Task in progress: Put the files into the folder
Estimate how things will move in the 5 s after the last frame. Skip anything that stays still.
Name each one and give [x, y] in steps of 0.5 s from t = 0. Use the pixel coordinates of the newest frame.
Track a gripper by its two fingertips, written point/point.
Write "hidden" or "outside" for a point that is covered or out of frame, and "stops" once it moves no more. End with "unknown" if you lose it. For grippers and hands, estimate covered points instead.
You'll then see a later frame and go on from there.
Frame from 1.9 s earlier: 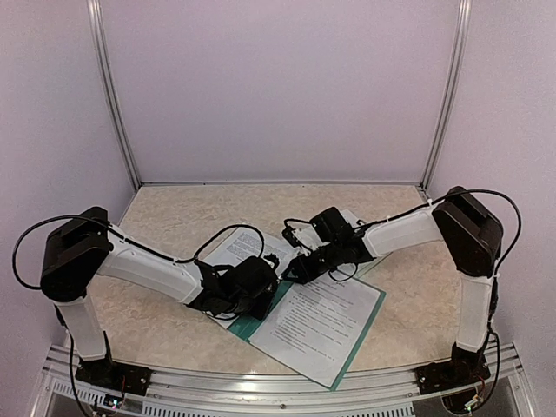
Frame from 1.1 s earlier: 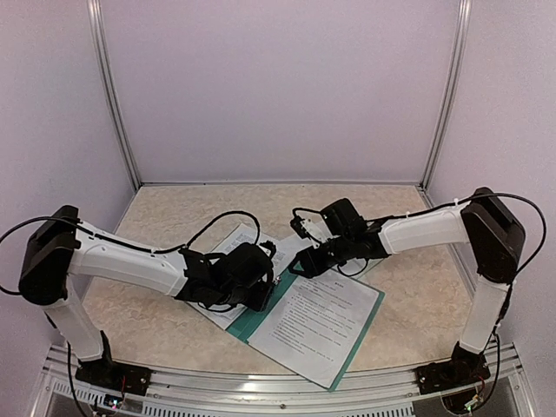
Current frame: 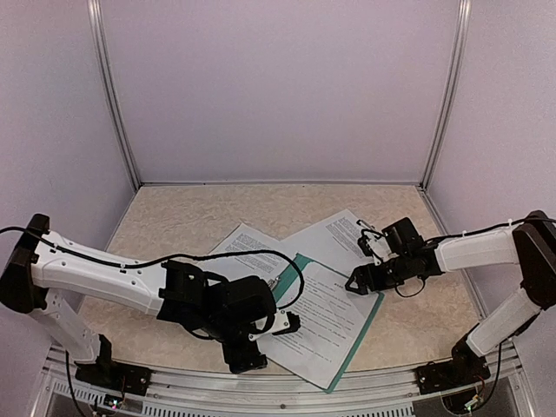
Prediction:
green folder: [276, 300] [275, 300] [270, 301] [266, 301] [268, 301] [270, 301] [270, 301] [266, 300] [265, 296] [269, 286] [273, 275]
stack of white printed papers: [233, 273] [232, 273] [229, 272] [226, 271] [228, 270] [231, 269] [231, 269] [229, 267] [235, 261] [244, 251] [250, 242]
white printed sheet: [314, 321] [313, 322] [308, 324] [302, 326] [304, 325] [306, 325] [306, 325] [299, 325] [296, 325] [298, 316] [297, 302]
robot's left gripper: [256, 333]/[264, 367] [259, 340]/[254, 374] [270, 339]/[261, 369] [275, 346]/[266, 374] [276, 346]/[268, 371] [275, 345]/[267, 370] [275, 344]/[267, 369] [269, 343]/[261, 368] [253, 336]/[246, 361] [251, 328]/[244, 359] [256, 333]/[246, 363]
robot's right gripper: [347, 286]/[368, 283] [340, 280]/[354, 276] [340, 287]/[351, 285] [339, 283]/[346, 283] [340, 280]/[345, 281] [346, 287]/[351, 287] [346, 287]/[352, 288] [343, 290]/[348, 290] [336, 307]/[340, 307] [341, 297]/[341, 297] [337, 284]/[337, 284]

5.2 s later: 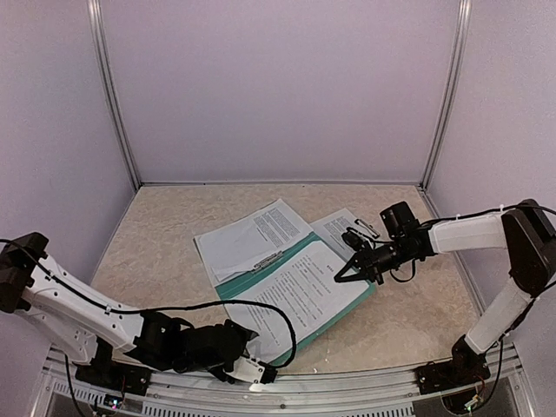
green folder: [275, 272] [277, 268] [278, 267] [280, 265] [264, 258] [249, 251] [233, 243] [201, 259] [196, 265] [206, 266] [213, 268]
stack of white printed papers: [252, 241] [255, 239] [253, 242] [252, 245] [241, 249] [229, 253] [217, 256] [199, 271] [196, 278] [203, 279] [206, 279]
white printed sheet: [297, 298] [300, 291] [304, 283] [308, 274] hidden hidden hidden hidden hidden hidden hidden
robot's left gripper: [256, 334]/[246, 364] [269, 328]/[264, 344] [272, 328]/[271, 334] [280, 301]/[280, 301] [275, 296]/[275, 296] [256, 259]/[256, 259] [212, 257]/[214, 256] [171, 280]/[183, 273] [148, 306]/[177, 289] [169, 308]/[204, 296] [164, 322]/[202, 315]
robot's right gripper: [336, 279]/[336, 279] [336, 273]/[336, 273] [333, 260]/[341, 274] [335, 233]/[356, 241] [342, 219]/[366, 226] [344, 212]/[368, 217] [342, 209]/[367, 214] [338, 209]/[362, 214] [324, 224]/[348, 226] [307, 236]/[332, 234] [285, 266]/[308, 251]

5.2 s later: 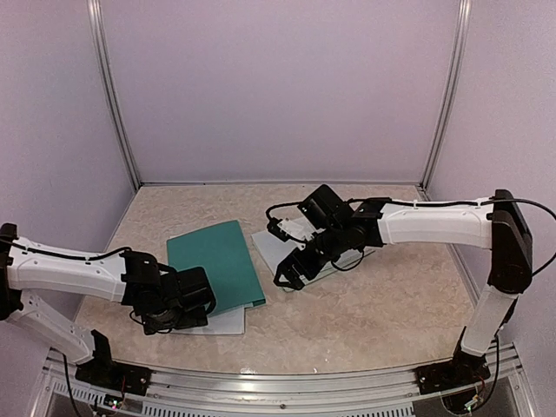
stack of white printed papers: [205, 279] [205, 279] [205, 279] [205, 278] [207, 274] [210, 271] stops
robot's left gripper: [162, 324]/[199, 317] [135, 301]/[163, 276] [125, 288]/[152, 262] [133, 280]/[159, 256] [136, 279]/[163, 255] [139, 284]/[166, 261] [141, 285]/[169, 263] [135, 282]/[162, 259] [136, 281]/[163, 259] [156, 276]/[184, 256] [161, 219]/[190, 206]
robot's right gripper: [276, 283]/[296, 261] [225, 314]/[236, 278] [221, 342]/[222, 304] [228, 340]/[228, 303] [236, 323]/[238, 287] [249, 311]/[253, 275] [249, 312]/[252, 277] [229, 315]/[232, 280] [222, 310]/[230, 276] [251, 304]/[268, 269] [329, 210]/[364, 196]

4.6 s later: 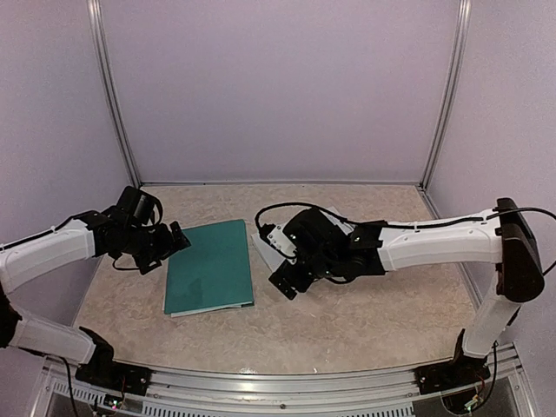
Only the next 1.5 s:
robot's left gripper: [161, 261]/[189, 243] [160, 206]/[188, 197] [163, 190]/[193, 190] [160, 187]/[191, 188]
robot's right gripper: [273, 279]/[299, 250] [349, 200]/[385, 191] [372, 192]/[407, 186] [371, 187]/[407, 180]

